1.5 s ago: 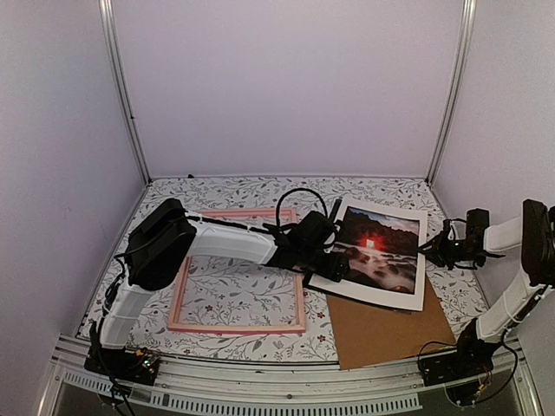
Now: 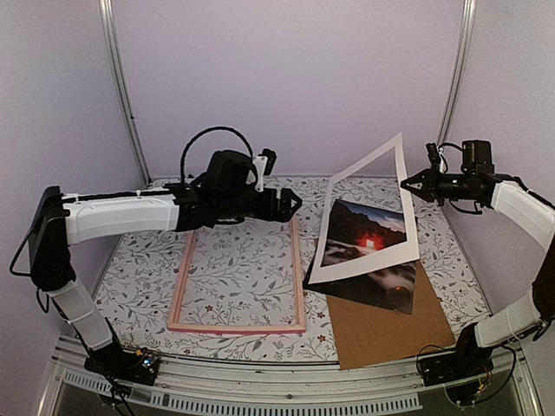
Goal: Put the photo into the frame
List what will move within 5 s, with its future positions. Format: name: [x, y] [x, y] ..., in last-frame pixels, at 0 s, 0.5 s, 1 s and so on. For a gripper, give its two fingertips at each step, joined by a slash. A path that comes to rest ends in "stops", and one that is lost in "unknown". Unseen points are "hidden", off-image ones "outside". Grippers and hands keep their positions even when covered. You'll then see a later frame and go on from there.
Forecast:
white mat border: [366, 215] [324, 233] [282, 250] [257, 258] [255, 258] [253, 258] [250, 260] [248, 262] stops
robot's left gripper: [269, 199]/[300, 203] [172, 222]/[201, 214] [133, 224]/[159, 208] [156, 246]/[182, 234] [170, 258]/[195, 246] [184, 264]/[208, 253] [187, 262]/[211, 251] [177, 244]/[203, 234] stops
robot's right gripper: [401, 185]/[401, 185] [326, 133]/[326, 133] [291, 188]/[291, 188] [301, 231]/[301, 231] [300, 231]/[300, 231] [297, 234]/[297, 234] [294, 237]/[294, 237] [293, 243]/[293, 243] [291, 248]/[291, 248] [287, 249]/[289, 251] [284, 247]/[290, 254]

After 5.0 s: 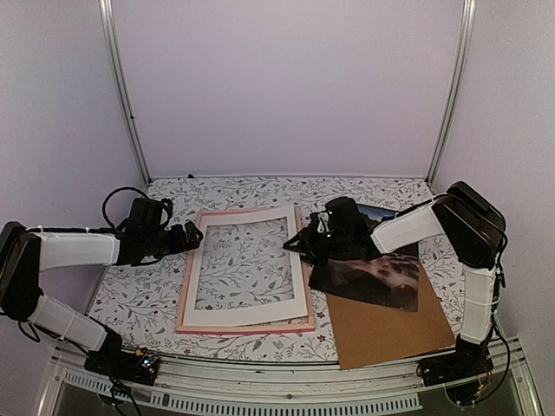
robot's left gripper: [175, 244]/[202, 236] [176, 244]/[203, 236] [176, 244]/[203, 236] [176, 244]/[203, 236] [175, 244]/[203, 236] [173, 239]/[201, 234] [171, 241]/[199, 236] [171, 238]/[199, 233] [187, 221]/[211, 218] [222, 216]/[244, 215] [287, 235]/[311, 241]
robot's right gripper: [284, 247]/[290, 254] [285, 254]/[293, 261] [281, 253]/[291, 259] [284, 257]/[294, 262] [286, 258]/[297, 262] [289, 258]/[300, 262] [291, 258]/[302, 261] [305, 246]/[320, 247] [387, 220]/[412, 229] [415, 225]/[435, 238] [411, 236]/[429, 249]

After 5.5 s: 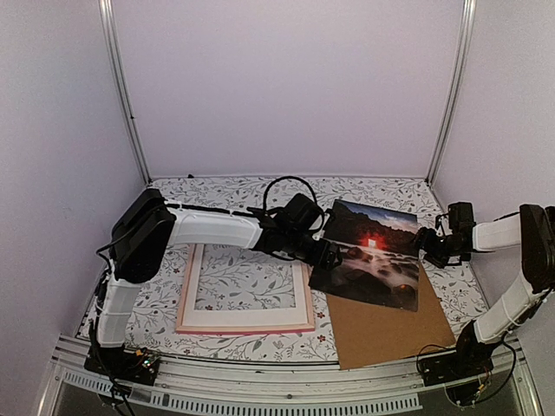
robot's left gripper: [318, 255]/[341, 262] [314, 253]/[339, 261] [313, 255]/[339, 262] [317, 258]/[344, 264] [317, 258]/[341, 259] [320, 259]/[341, 258] [320, 259]/[340, 258] [319, 259]/[340, 259] [317, 257]/[338, 258] [314, 255]/[336, 256] [304, 234]/[332, 238]
robot's right gripper: [409, 243]/[425, 256] [408, 241]/[424, 254] [407, 242]/[422, 255] [405, 241]/[420, 254] [405, 241]/[419, 253] [407, 236]/[419, 247] [411, 238]/[421, 246] [410, 244]/[417, 249] [411, 247]/[414, 249] [415, 247]/[415, 247] [411, 228]/[411, 228]

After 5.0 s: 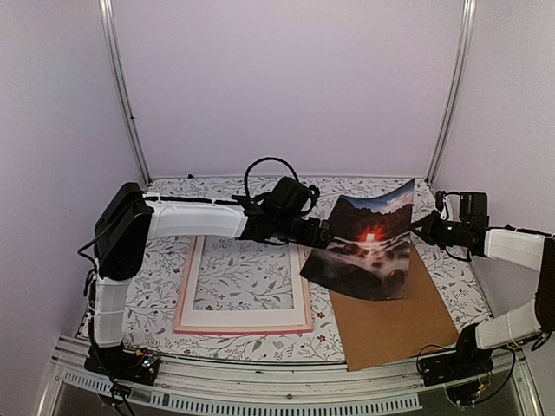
sunset landscape photo: [365, 246] [352, 244] [349, 243] [345, 242] [342, 241] [340, 241] [337, 227] [331, 195] [307, 217] [267, 262] [260, 260]
robot's left gripper: [305, 233]/[333, 237] [350, 227]/[384, 239] [360, 235]/[391, 248] [361, 237]/[381, 246] [367, 240]/[377, 245] [369, 243]/[371, 244] [361, 235]/[361, 235] [332, 189]/[332, 189] [273, 178]/[273, 178] [222, 256]/[223, 256] [211, 261]/[211, 261]
robot's right gripper: [410, 227]/[410, 227] [389, 216]/[389, 216] [383, 213]/[383, 213] [380, 215]/[380, 215] [378, 217]/[378, 217] [377, 216]/[377, 216] [372, 202]/[382, 211] [384, 141]/[394, 152] [390, 140]/[401, 150] [380, 162]/[391, 172] [374, 174]/[386, 184]

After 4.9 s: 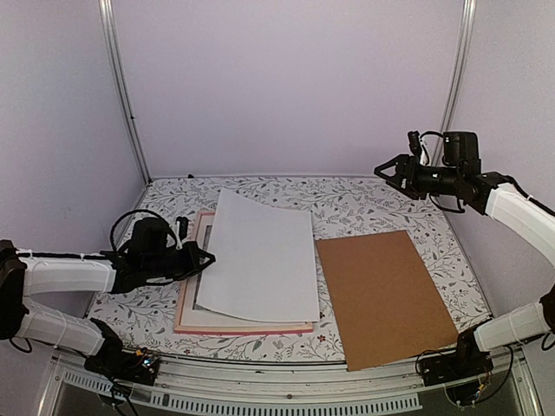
sunset landscape photo: [261, 260] [255, 262] [252, 263] [251, 262] [250, 264] [249, 264] stops
robot's left gripper: [214, 259]/[214, 259] [207, 264]/[207, 264] [204, 264]/[204, 264] [202, 263]/[202, 263] [202, 267]/[202, 267] [200, 269]/[200, 269] [200, 269]/[200, 269] [199, 267]/[199, 267] [198, 267]/[199, 267] [193, 270]/[204, 266] [194, 269]/[208, 265]
robot's right gripper: [375, 171]/[387, 181] [369, 196]/[382, 203] [367, 219]/[389, 226] [366, 224]/[390, 231] stops

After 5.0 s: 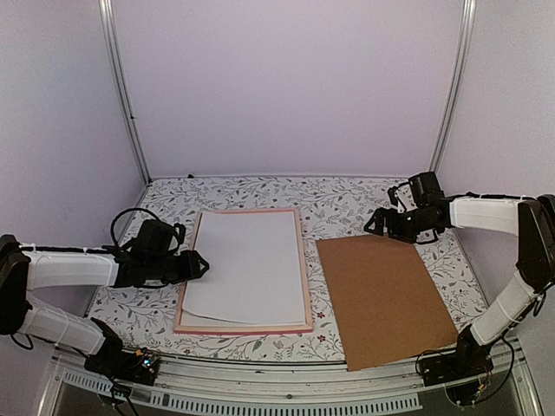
white mat border: [245, 266] [245, 266] [245, 266] [245, 266] [245, 266] [245, 266] [245, 266] [243, 266] [231, 264] stops
sunset landscape photo: [245, 265] [245, 266] [245, 266] [245, 266] [245, 266] [245, 266] [245, 266] [244, 266] [232, 264] stops
pink wooden picture frame: [245, 268] [245, 268] [245, 268] [245, 268] [245, 268] [245, 268] [245, 268] [244, 268] [232, 266] stops
robot's left gripper: [193, 270]/[208, 266] [186, 267]/[206, 263] [175, 250]/[205, 244] [171, 241]/[199, 233] [204, 247]/[229, 245] [276, 246]/[305, 254] [329, 272]/[358, 285] [312, 277]/[342, 291] [299, 272]/[329, 284] [314, 278]/[342, 286] [320, 270]/[345, 273]
robot's right gripper: [365, 228]/[389, 235] [365, 229]/[388, 236] [368, 230]/[393, 236] [377, 233]/[402, 239] [401, 240]/[426, 250] [418, 253]/[442, 268] [417, 257]/[440, 273] [416, 259]/[438, 275] [414, 259]/[435, 275] [410, 258]/[430, 274] [408, 257]/[428, 273]

